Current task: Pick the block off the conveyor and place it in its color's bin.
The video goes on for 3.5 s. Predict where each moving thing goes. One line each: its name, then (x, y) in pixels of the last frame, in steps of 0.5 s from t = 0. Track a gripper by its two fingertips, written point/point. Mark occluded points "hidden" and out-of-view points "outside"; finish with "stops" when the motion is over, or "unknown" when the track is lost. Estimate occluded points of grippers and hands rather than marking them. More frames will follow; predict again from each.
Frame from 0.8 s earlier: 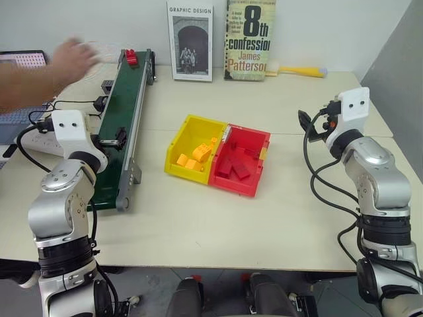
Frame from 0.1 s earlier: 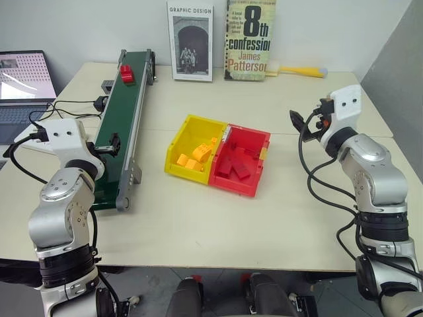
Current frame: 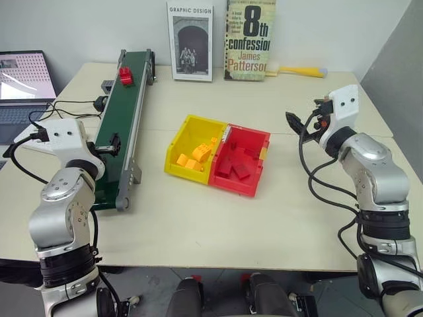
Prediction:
red toy block: (126, 76) (122, 90) (118, 104) (112, 124) (107, 143) (106, 141) (220, 121) (230, 146)
left gripper: (78, 133)/(116, 133) (83, 131)/(120, 132) (87, 131)/(123, 132) (90, 134)/(123, 135) (95, 139)/(118, 139) (100, 135)/(117, 133) (227, 112)/(237, 121) (236, 126)/(248, 147)
right gripper: (286, 112)/(290, 124) (270, 114)/(267, 136) (258, 116)/(249, 146) (257, 115)/(248, 145) (258, 114)/(249, 143) (260, 112)/(251, 141) (291, 141)/(278, 172) (300, 145)/(283, 175)

